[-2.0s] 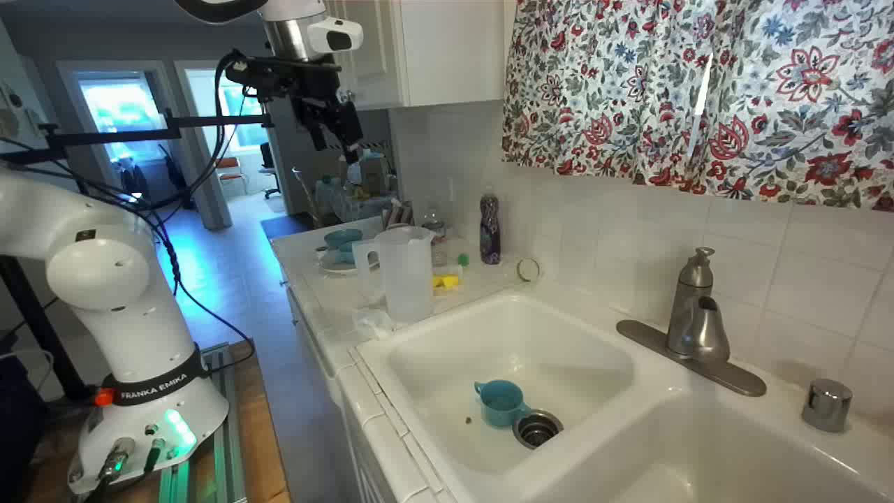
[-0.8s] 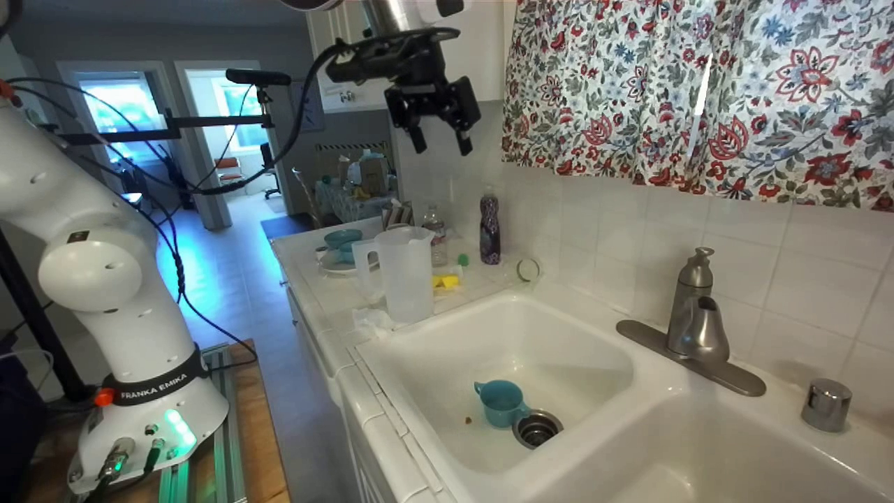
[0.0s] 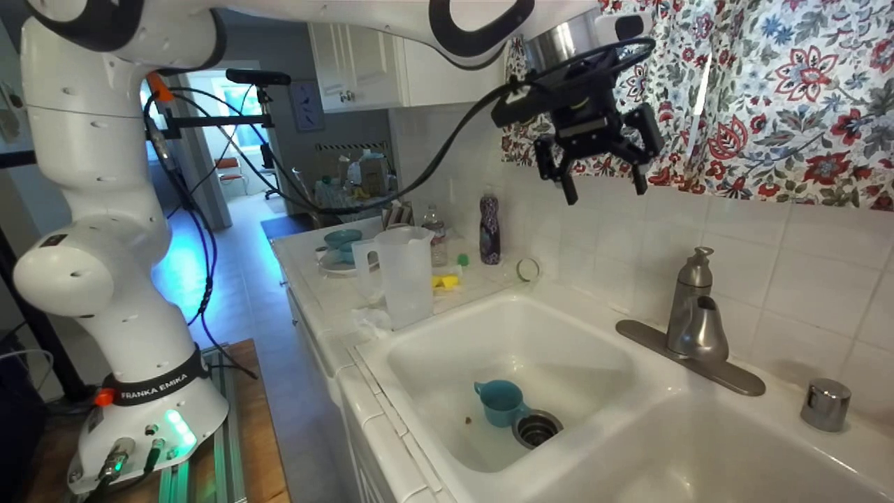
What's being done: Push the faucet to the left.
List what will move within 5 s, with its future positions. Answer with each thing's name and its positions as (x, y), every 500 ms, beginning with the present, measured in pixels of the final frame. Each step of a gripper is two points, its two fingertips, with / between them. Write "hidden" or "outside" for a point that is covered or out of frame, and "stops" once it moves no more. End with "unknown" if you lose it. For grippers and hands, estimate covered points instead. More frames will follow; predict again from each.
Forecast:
metal faucet spout: (704, 330) (704, 330) (704, 330) (704, 330) (704, 330) (704, 330) (704, 330) (701, 330) (686, 327) (657, 314) (633, 300)
gripper: (641, 191)/(577, 201) (641, 206)/(577, 213) (672, 256)/(603, 254) (702, 270)/(629, 267) (728, 282)/(651, 282) (734, 296)/(656, 295) (739, 306)/(662, 305) (725, 316)/(674, 315) (709, 317)/(680, 314) (684, 309)/(658, 303) (658, 301)/(636, 295)

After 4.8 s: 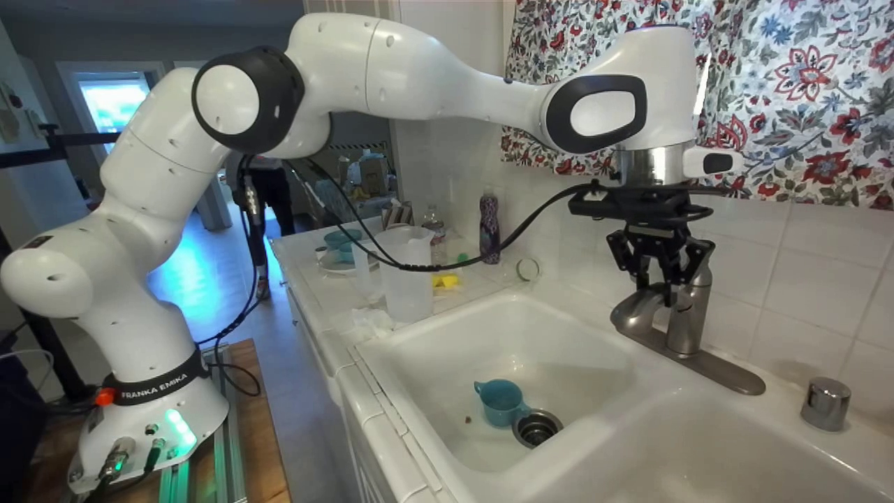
metal faucet spout: (641, 306) (620, 292) (593, 278) (566, 265) (548, 251) (521, 229) (511, 222) (537, 234) (569, 248) (596, 259) (601, 266)
gripper: (670, 305)/(646, 299) (639, 292)/(619, 287) (599, 270)/(586, 266) (564, 267)/(557, 261) (544, 253)/(539, 247) (511, 223)/(506, 218) (504, 220)/(500, 215) (534, 232)/(529, 226) (570, 246)/(564, 238) (599, 258)/(592, 250) (605, 264)/(597, 256)

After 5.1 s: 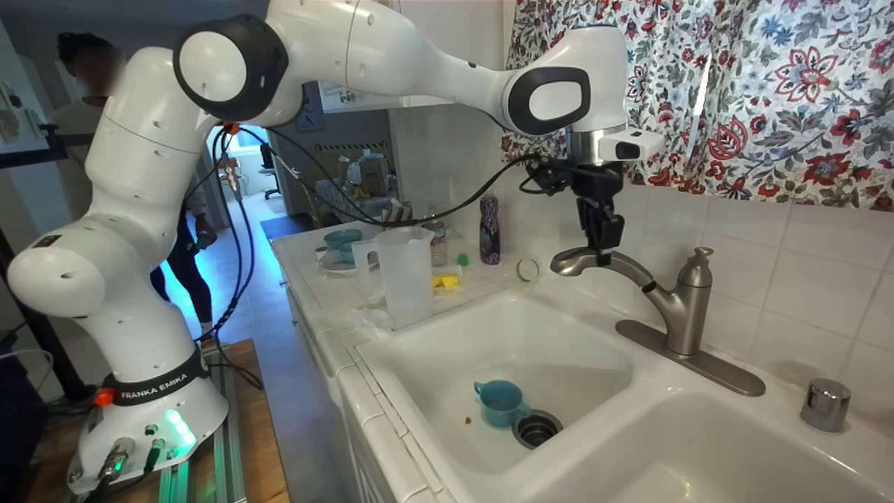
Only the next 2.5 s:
gripper: (605, 265)/(597, 256) (599, 272)/(591, 264) (599, 275)/(592, 267) (616, 271)/(601, 253) (595, 231)/(580, 215) (561, 202)/(543, 193)

